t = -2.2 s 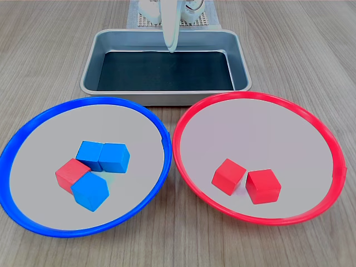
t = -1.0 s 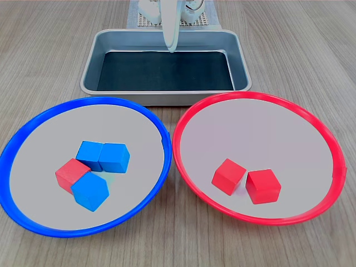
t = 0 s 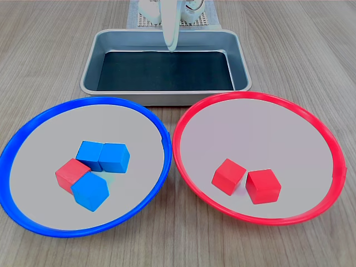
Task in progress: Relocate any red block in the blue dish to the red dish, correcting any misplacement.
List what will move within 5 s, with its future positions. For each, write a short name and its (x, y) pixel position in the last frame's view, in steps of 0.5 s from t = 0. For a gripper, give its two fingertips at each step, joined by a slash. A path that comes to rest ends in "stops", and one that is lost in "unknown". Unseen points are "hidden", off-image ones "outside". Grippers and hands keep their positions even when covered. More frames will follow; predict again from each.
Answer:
blue cube: (91, 156) (91, 156) (91, 156) (91, 156) (91, 156) (91, 156) (91, 156) (91, 156) (91, 155) (93, 147) (95, 138)
white robot gripper: (170, 46)/(172, 51) (168, 36)/(170, 41) outside (64, 81)/(97, 78) (46, 109)/(86, 100) (23, 144)/(73, 128) (20, 169)/(72, 150) (42, 177)/(87, 161) (48, 181)/(92, 163) (44, 183)/(89, 165) (43, 189)/(89, 169)

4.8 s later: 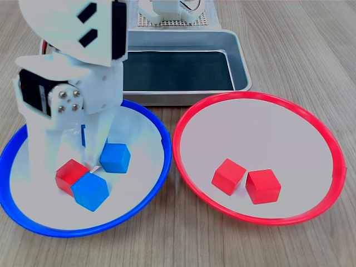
red cube: (72, 177) (70, 179) (66, 181) (67, 181) (81, 175) (146, 153) (202, 137) (222, 146) (243, 155) (245, 157) (242, 158)
blue cube: (90, 191) (90, 191) (90, 191) (90, 191) (92, 192) (97, 192) (101, 193) stops
white robot gripper: (46, 187)/(90, 168) (40, 192)/(88, 170) (41, 192)/(86, 171) (43, 191)/(82, 170) (61, 188)/(93, 166) (131, 167)/(152, 147) (193, 152)/(203, 133) (218, 160)/(222, 140) (243, 169)/(240, 148) (236, 133)/(232, 122) (220, 86)/(217, 89)

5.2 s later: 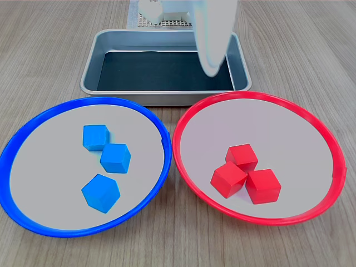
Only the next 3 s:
white robot gripper: (214, 68)/(211, 76) (184, 33)/(184, 40) (172, 27)/(174, 33) (174, 40)/(176, 45) (175, 47)/(176, 51) stops

